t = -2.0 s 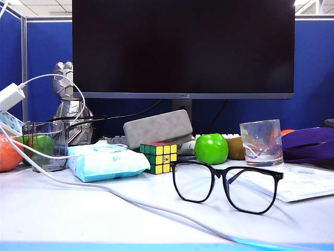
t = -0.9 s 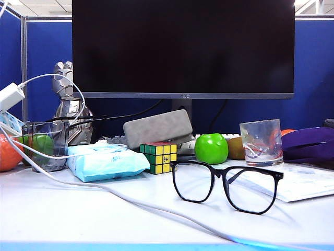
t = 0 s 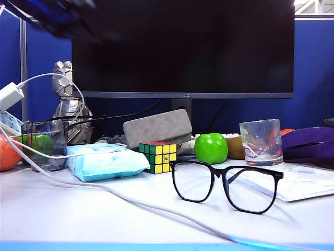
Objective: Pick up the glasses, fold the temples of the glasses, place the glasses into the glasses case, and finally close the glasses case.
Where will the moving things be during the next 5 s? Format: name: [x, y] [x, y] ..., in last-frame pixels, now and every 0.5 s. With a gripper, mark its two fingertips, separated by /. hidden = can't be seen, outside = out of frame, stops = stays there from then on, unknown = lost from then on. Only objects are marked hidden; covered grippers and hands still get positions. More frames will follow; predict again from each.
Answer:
gray glasses case: [158, 131] [158, 131] [158, 131] [151, 131] [149, 125] [143, 97] [149, 114] [145, 117] [123, 98] [113, 136] [128, 150]
black-framed glasses: [226, 186] [226, 186] [226, 186] [226, 186] [226, 186] [227, 186] [233, 188] [239, 190] stops
white charging cable: [63, 157] [63, 157] [63, 157] [63, 157] [65, 157] [77, 149] [72, 143] [74, 145] [56, 110] [55, 136] [70, 155]
Rubik's cube: [158, 158] [158, 158] [158, 158] [159, 158] [162, 158] [163, 158] [178, 164] [183, 165] [179, 166] [179, 166] [185, 165]
robot's left gripper: [102, 43]/[103, 43] [131, 82]/[140, 81] [136, 111]/[149, 111] [145, 132]/[149, 132] [144, 124]/[146, 124] [129, 92]/[131, 91] [116, 117]/[117, 116] [130, 110]/[132, 110] [109, 85]/[110, 84] [88, 109]/[87, 106] [112, 144]/[113, 143]

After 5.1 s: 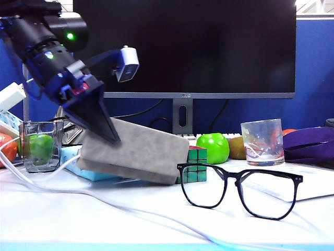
gray glasses case: [134, 151] [129, 157] [126, 164] stops
white charging cable: [75, 158] [75, 161] [73, 176] [73, 176] [73, 176] [73, 177] [74, 163] [78, 134] [80, 104] [71, 81] [73, 67]
robot's left gripper: [116, 144]/[117, 143] [112, 142]/[118, 138] [93, 127]/[99, 128] [60, 145]/[60, 150] [55, 176]/[55, 181] [59, 193]/[59, 194] [55, 180]/[55, 181] [65, 147]/[65, 148] [86, 107]/[87, 108] [69, 82]/[71, 83] [53, 84]/[79, 102]

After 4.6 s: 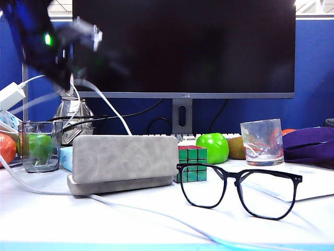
white charging cable: [72, 84] [73, 62] [76, 88] [78, 136] [78, 149] [78, 149] [78, 148] [79, 149] [81, 153] [82, 153] [81, 150]
robot's left gripper: [68, 89]/[69, 90] [50, 72]/[80, 91] [54, 32]/[85, 47] [78, 56]/[100, 62] [126, 75]/[133, 49] [155, 121]/[169, 108] [155, 135]/[171, 129] [151, 133]/[165, 133] [158, 133]/[171, 130] [162, 138]/[173, 138] [158, 146]/[172, 147]

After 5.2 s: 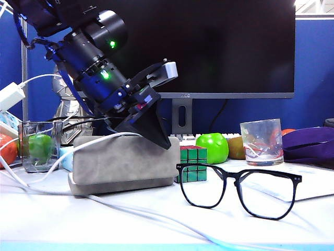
gray glasses case: [125, 165] [122, 165] [119, 148] [99, 156] [97, 158] [118, 169] stops
black-framed glasses: [240, 190] [240, 190] [241, 190] [243, 191] [251, 193] [275, 195] stops
white charging cable: [79, 148] [76, 140] [68, 113] [57, 112] [55, 111] [75, 138] [76, 140] [76, 140] [76, 140] [75, 138] [74, 131]
robot's left gripper: [155, 147]/[170, 149] [160, 149]/[164, 149] [163, 130]/[165, 128] [147, 144]/[147, 144] [144, 146]/[142, 146] [160, 133]/[158, 133] [133, 90]/[142, 93] [98, 43]/[110, 46] outside outside outside
robot's right gripper: outside outside outside outside outside outside outside [190, 62]/[190, 62] [151, 107]/[165, 124] [131, 145]/[147, 162] [131, 151]/[146, 168]

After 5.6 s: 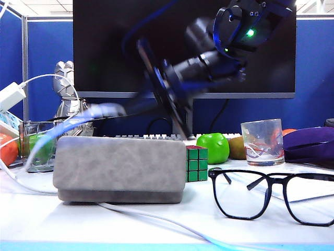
white charging cable: [73, 123] [101, 133] [76, 161] stops
robot's right gripper: [115, 118]/[116, 119] [156, 92]/[156, 92] [163, 107]/[173, 122] [178, 59]/[190, 68] [204, 3]/[214, 12] [258, 44]/[265, 56] [279, 99]/[284, 111] [289, 133]/[292, 143] [286, 173]/[288, 176] [278, 185]/[280, 186] [279, 200]/[281, 200]

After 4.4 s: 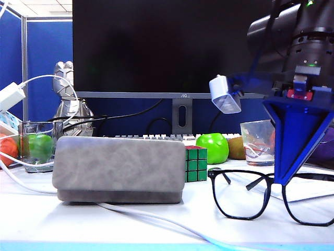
black-framed glasses: [277, 196] [277, 196] [274, 195] [271, 190] [263, 141] [221, 26] hidden hidden hidden hidden hidden
robot's right gripper: [279, 184]/[281, 185] [280, 201]/[282, 200] [273, 198]/[275, 198] [264, 195]/[268, 196] [251, 155]/[252, 155] [197, 2]/[197, 4] outside outside outside outside outside

